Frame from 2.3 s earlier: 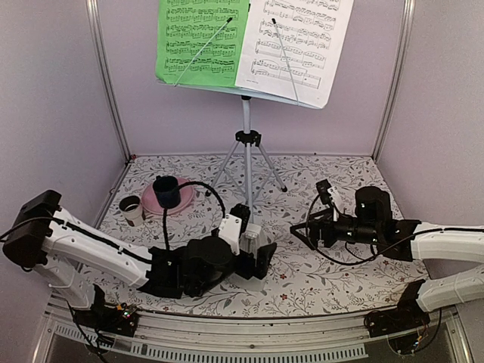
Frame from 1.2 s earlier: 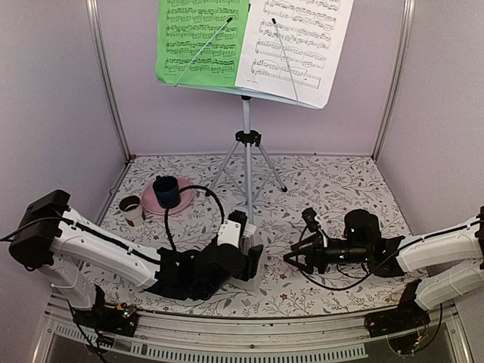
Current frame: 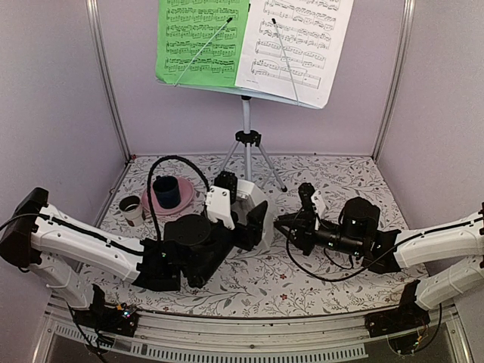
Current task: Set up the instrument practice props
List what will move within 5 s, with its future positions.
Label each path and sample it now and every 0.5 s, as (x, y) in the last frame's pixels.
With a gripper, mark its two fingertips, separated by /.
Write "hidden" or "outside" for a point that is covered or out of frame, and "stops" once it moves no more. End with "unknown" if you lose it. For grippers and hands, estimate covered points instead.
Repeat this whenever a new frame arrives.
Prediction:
white metronome: (253, 216) (258, 215) (264, 216) (273, 222) (281, 231) (280, 249) stops
clear plastic metronome cover: (244, 209) (247, 212) (251, 217) hidden hidden hidden hidden (273, 244) stops
robot's left gripper: (239, 196)/(265, 203) (242, 193)/(268, 202) (248, 199)/(272, 217) (254, 202)/(276, 224) (268, 204)/(290, 221) (278, 225)/(296, 240) (279, 228)/(295, 242) (273, 218)/(295, 239) (274, 222)/(288, 236) (276, 220)/(288, 233) (277, 221)/(287, 231)
robot's right gripper: (275, 224)/(279, 220) (280, 220)/(280, 220) (288, 215)/(288, 215) (295, 215)/(295, 215) (307, 207)/(311, 211) (303, 222)/(315, 222) (302, 215)/(315, 214) (297, 215)/(311, 213) (290, 216)/(303, 214) (287, 218)/(299, 218) (288, 218)/(299, 219)

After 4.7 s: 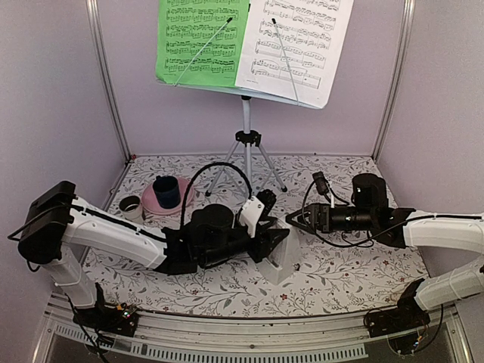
white metronome: (278, 252) (278, 251) (278, 251) (278, 251) (278, 251) (278, 251) (278, 251) (278, 251) (278, 251) (276, 249) (275, 239)
clear plastic metronome cover: (273, 244) (272, 243) (271, 243) (265, 245) (222, 239) (190, 241) (190, 240) (190, 240) hidden hidden hidden
robot's left gripper: (277, 221)/(287, 231) (277, 221)/(287, 231) (276, 221)/(285, 232) (271, 225)/(279, 236) (228, 202)/(238, 208) (193, 217)/(204, 219) (191, 222)/(202, 225) (191, 212)/(209, 218) (229, 241)/(233, 245) (257, 266)/(257, 268) (283, 257)/(284, 258)
robot's right gripper: (287, 219)/(299, 219) (287, 218)/(299, 218) (286, 219)/(298, 217) (286, 219)/(298, 216) (287, 218)/(300, 213) (287, 219)/(300, 214) (293, 222)/(304, 214) (303, 245)/(315, 239) (301, 260)/(309, 259) (296, 254)/(301, 254) (298, 224)/(306, 225)

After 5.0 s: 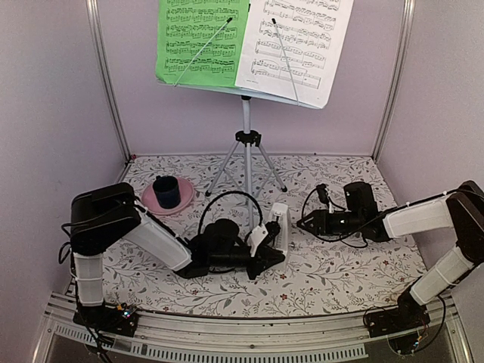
white metronome: (275, 239) (275, 238) (282, 236) (288, 235) stops
robot's left gripper: (283, 257)/(284, 258) (255, 250)/(257, 254) (263, 250)/(266, 254) (276, 250)/(279, 254) (277, 250)/(279, 254) (276, 250)/(279, 254) (277, 250)/(279, 254) (276, 248)/(280, 253) (272, 242)/(277, 248) (265, 239)/(269, 244) (226, 222)/(232, 227)
robot's right gripper: (298, 224)/(306, 225) (302, 230)/(310, 230) (295, 242)/(303, 242) (294, 231)/(308, 230) (293, 218)/(306, 216) (298, 220)/(307, 218) (297, 224)/(311, 220) (289, 226)/(310, 221) (304, 217)/(323, 215) (328, 215)/(348, 215) (345, 180)/(365, 184)

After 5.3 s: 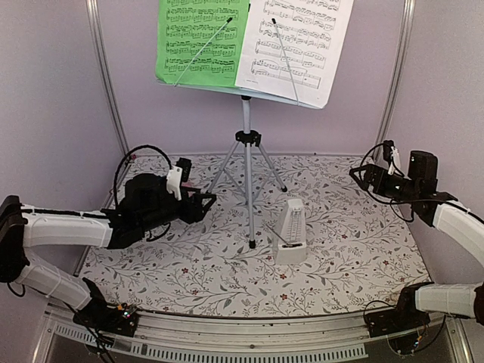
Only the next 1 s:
robot's left gripper: (201, 192)/(215, 198) (161, 170)/(183, 167) (158, 198)/(180, 191)
robot's right gripper: (351, 172)/(368, 178) (348, 167)/(363, 176) (342, 192)/(357, 200)

